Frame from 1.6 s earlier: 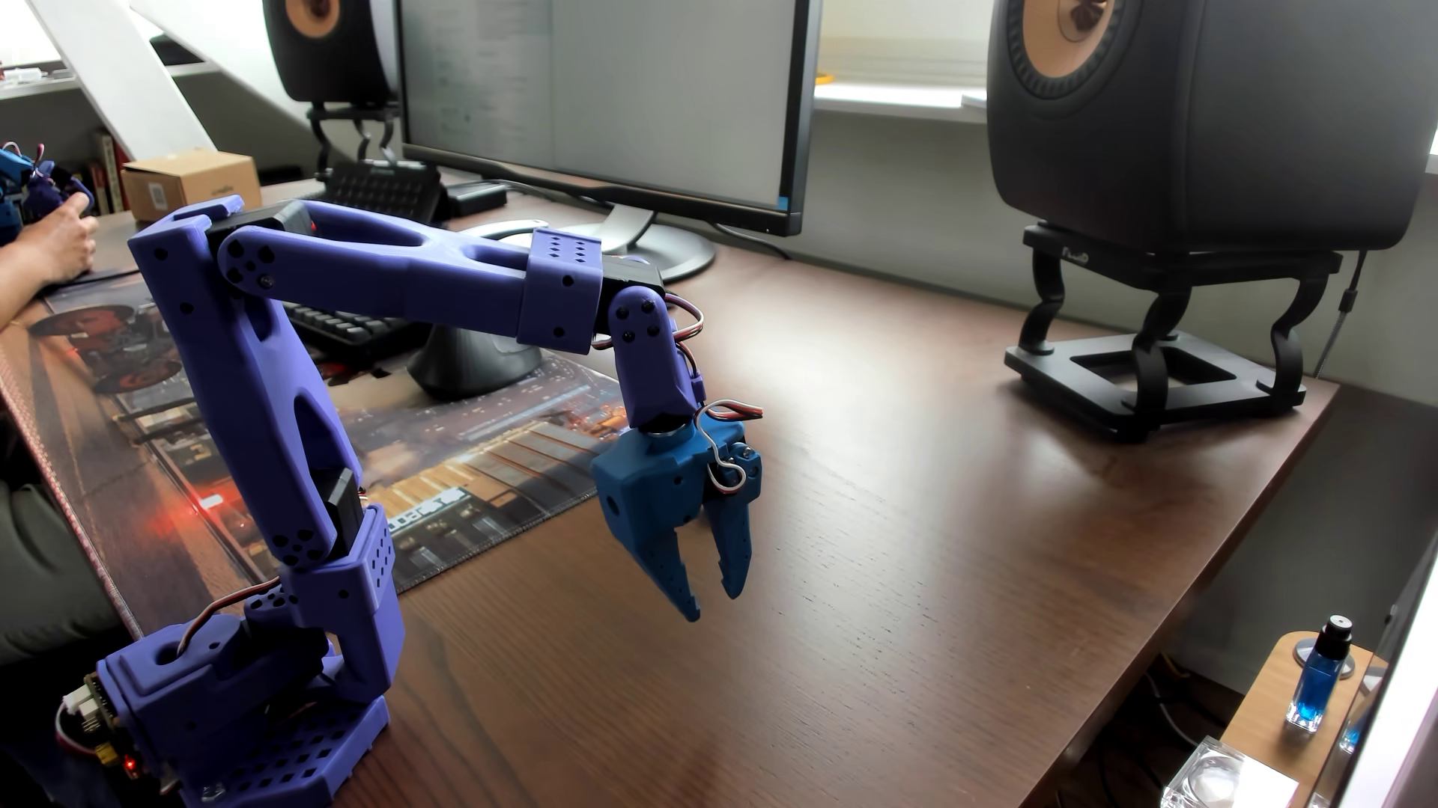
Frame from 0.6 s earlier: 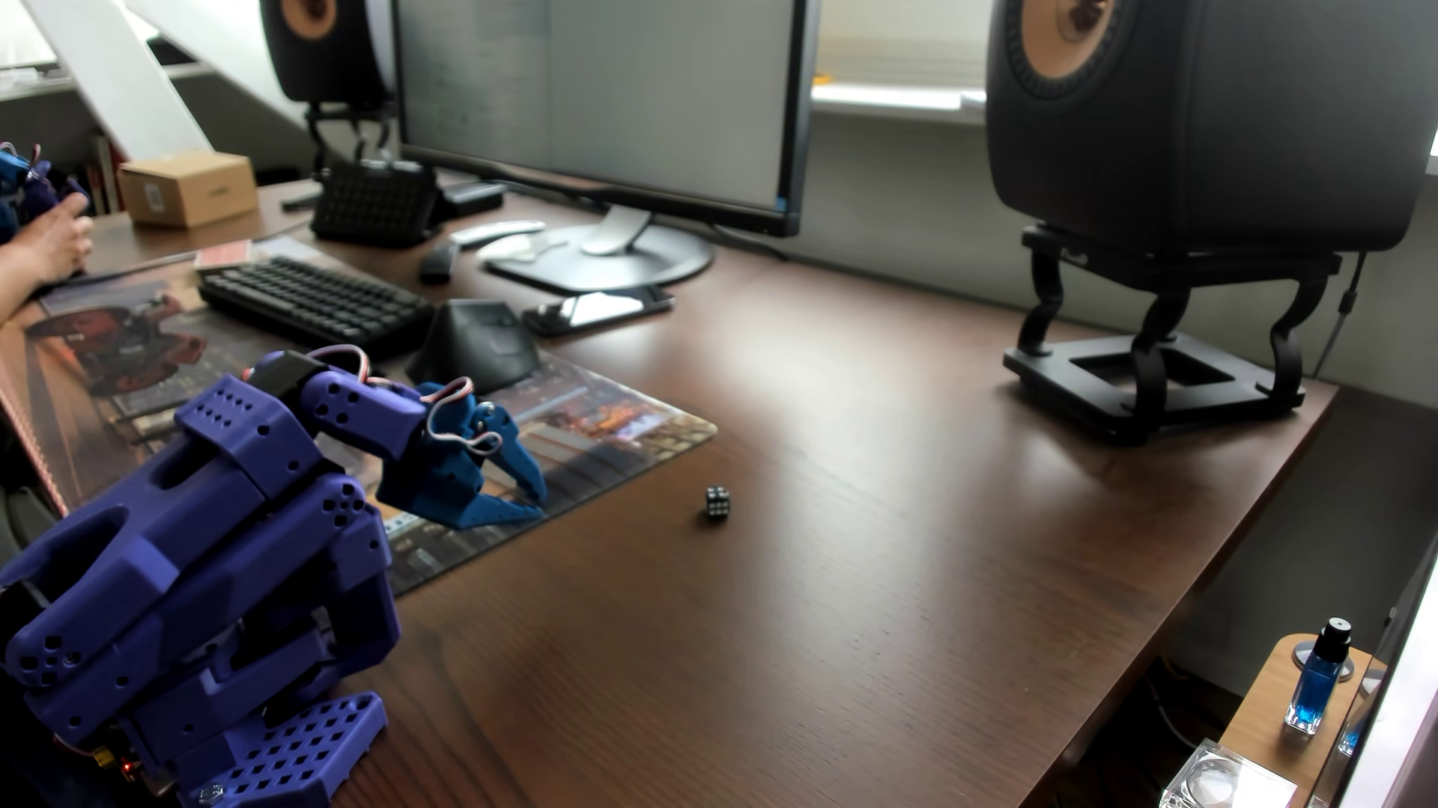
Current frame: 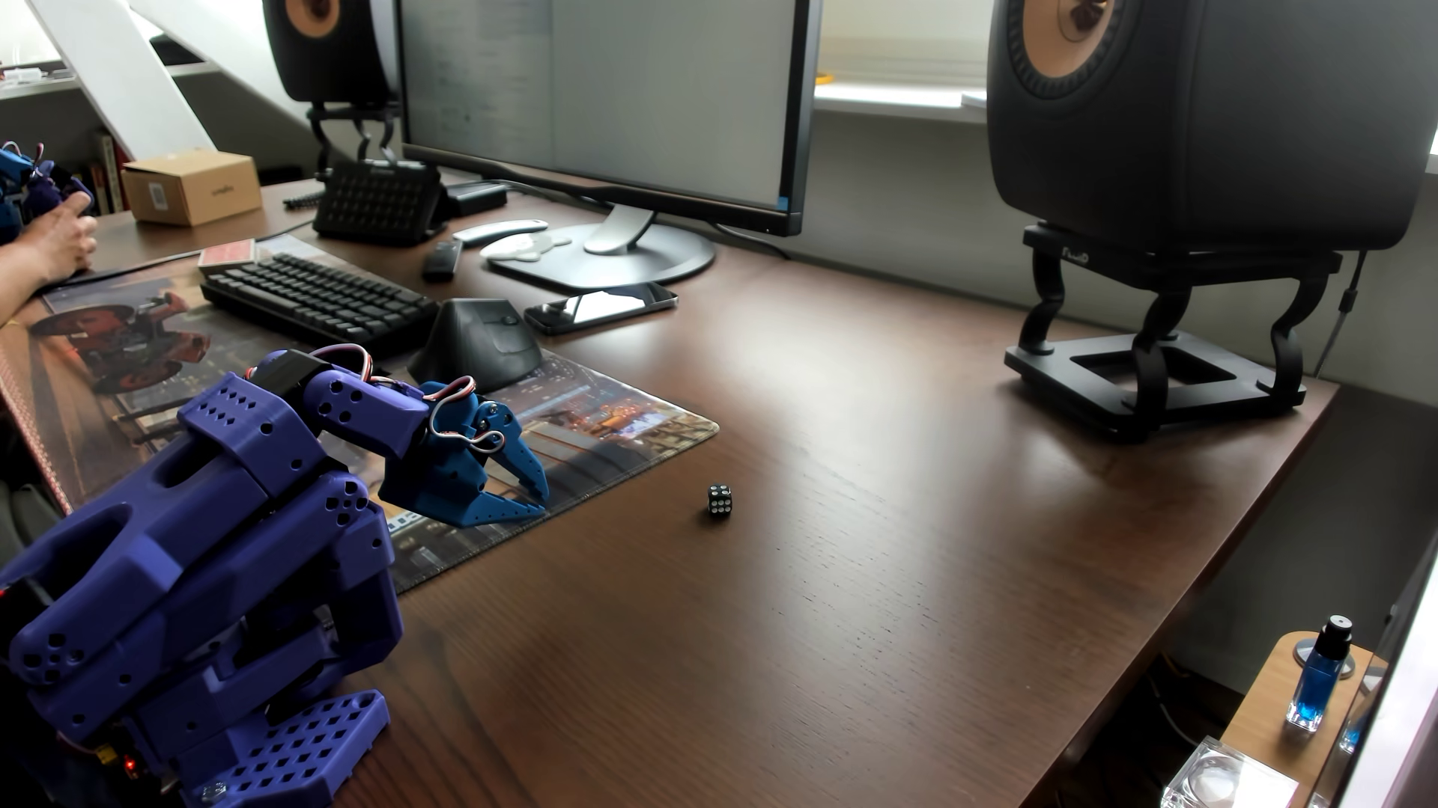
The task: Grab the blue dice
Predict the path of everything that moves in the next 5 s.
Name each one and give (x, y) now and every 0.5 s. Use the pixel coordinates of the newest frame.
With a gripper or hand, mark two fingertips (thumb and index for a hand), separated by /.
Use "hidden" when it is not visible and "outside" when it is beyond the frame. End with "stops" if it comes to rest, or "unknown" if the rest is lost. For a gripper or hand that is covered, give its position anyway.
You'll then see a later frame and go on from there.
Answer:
blue robot gripper: (544, 512)/(546, 496) (539, 405)/(544, 384) (533, 298)/(543, 272) (562, 269)/(575, 239) (640, 359)/(659, 328) (719, 449)/(743, 416) (699, 503)/(726, 471) (683, 492)/(705, 462) (705, 500)/(723, 467) (719, 522)/(738, 489) (714, 525)/(732, 494)
human hand: (85, 195)/(92, 218) (89, 150)/(96, 167) (92, 105)/(99, 116) (111, 94)/(115, 102) (152, 133)/(149, 142) (194, 172)/(184, 183) (198, 182)/(187, 193) (200, 186)/(191, 197) (216, 186)/(204, 197) stops

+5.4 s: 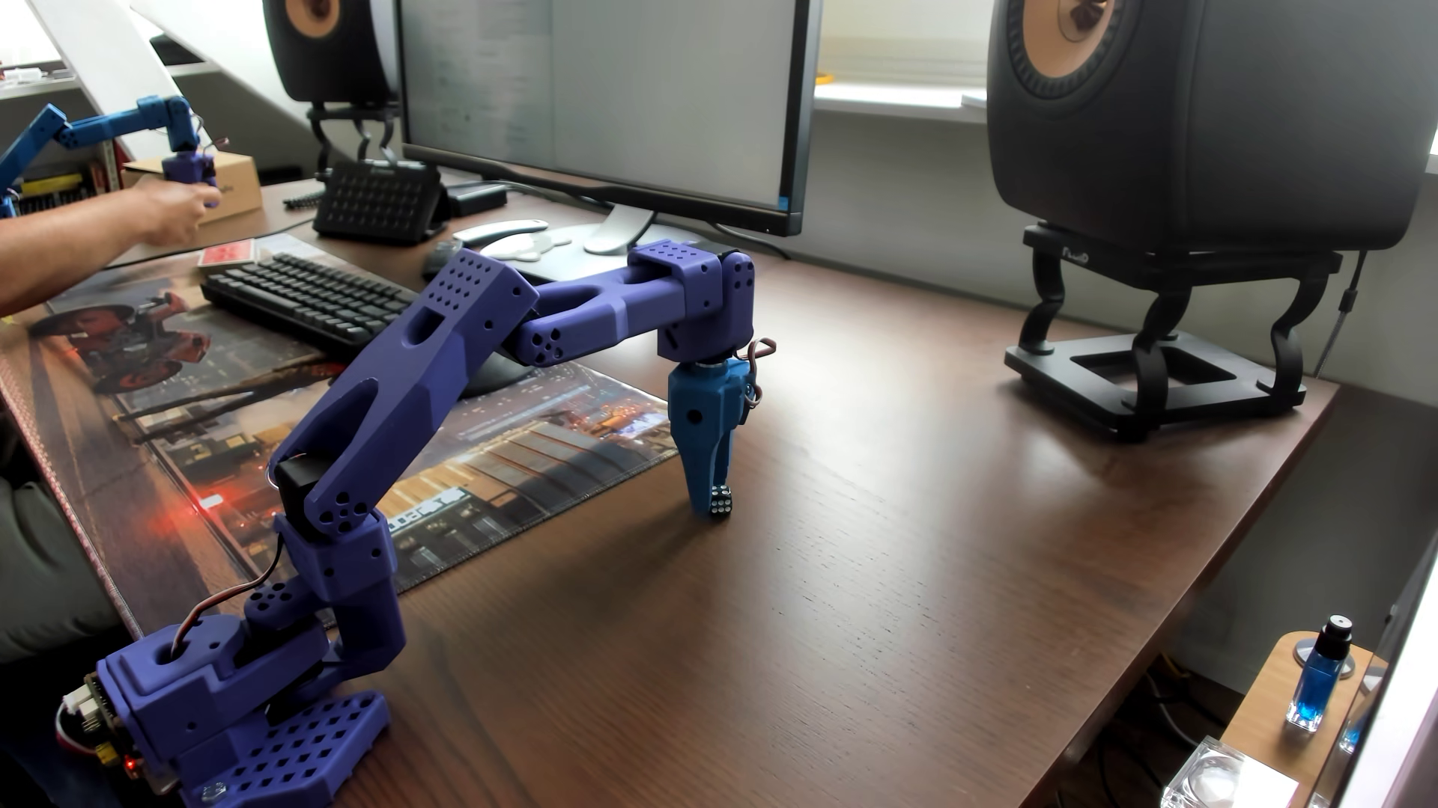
dark blue dice with white pips: (719, 500) (719, 500) (719, 500) (717, 503) (716, 505) (719, 489) (739, 395) (577, 114) (545, 153) (595, 314) (613, 356)
blue robot gripper: (701, 514)/(719, 487) (721, 516)/(744, 483) (721, 516)/(739, 489) (719, 515)/(734, 493) (716, 515)/(730, 496) (718, 496)/(729, 480) (737, 404)/(748, 388) (568, 128)/(581, 111) (535, 170)/(548, 141) (587, 332)/(600, 295) (607, 374)/(620, 336)
human hand: (213, 193)/(204, 204) (218, 191)/(207, 202) (216, 191)/(207, 202) (215, 191)/(206, 202) (214, 191)/(205, 202) (205, 170)/(197, 183) (162, 65)/(162, 88) (57, 38)/(70, 62) (55, 70)/(71, 96) (93, 116)/(107, 142) (102, 129)/(115, 154)

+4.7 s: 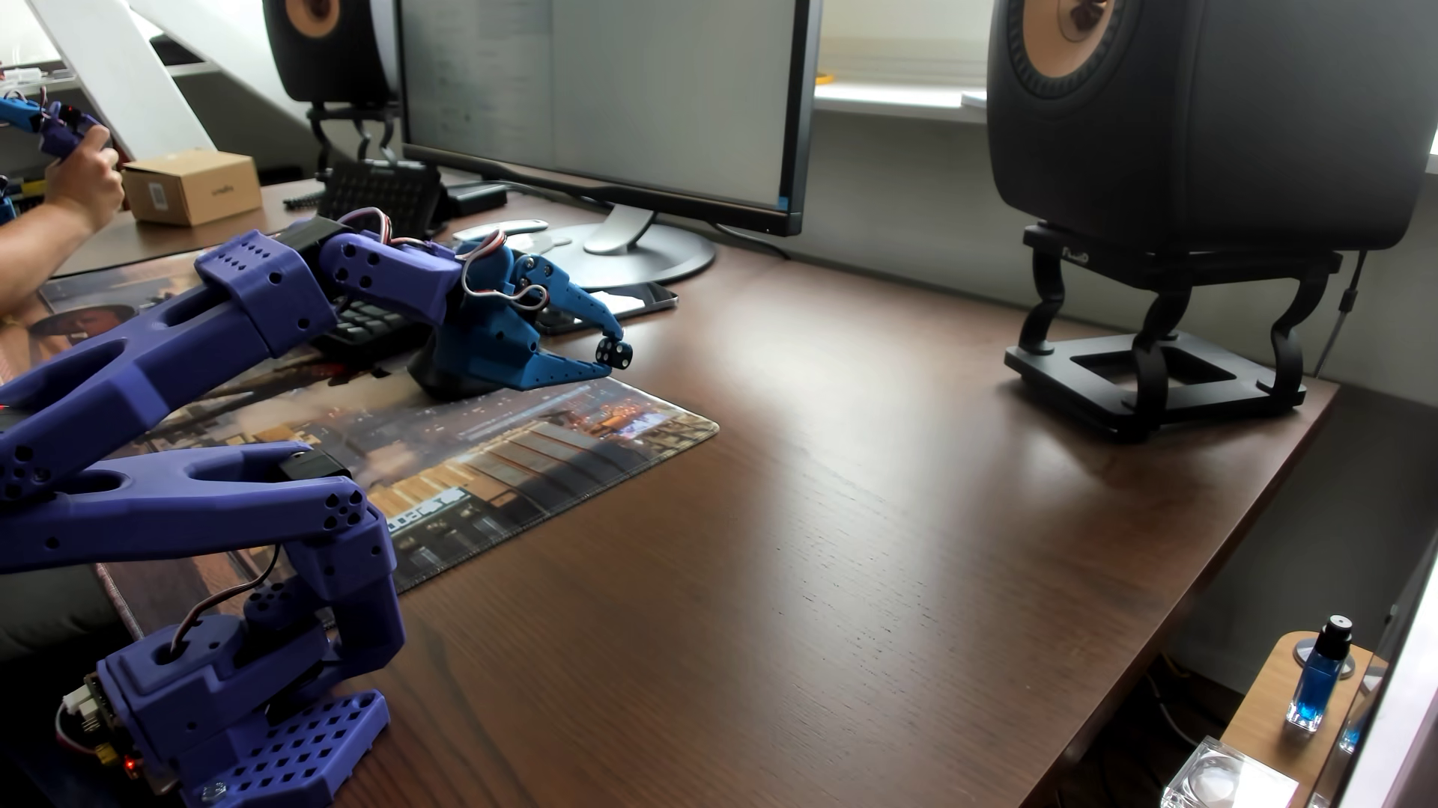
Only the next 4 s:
dark blue dice with white pips: (613, 355) (613, 357) (613, 359) (618, 503) (479, 514) stops
blue robot gripper: (607, 373)/(620, 334) (607, 375)/(620, 338) (607, 377)/(620, 341) (609, 377)/(636, 305) (609, 377)/(634, 303) (609, 377)/(634, 303) (573, 425)/(591, 379) (537, 473)/(548, 454) (547, 490)/(553, 475)
human hand: (101, 128)/(115, 153) (103, 130)/(116, 155) (106, 132)/(117, 157) (106, 126)/(117, 157) (106, 126)/(117, 157) (106, 126)/(117, 157) (100, 152)/(110, 179) (95, 179)/(103, 200) (93, 190)/(107, 210)

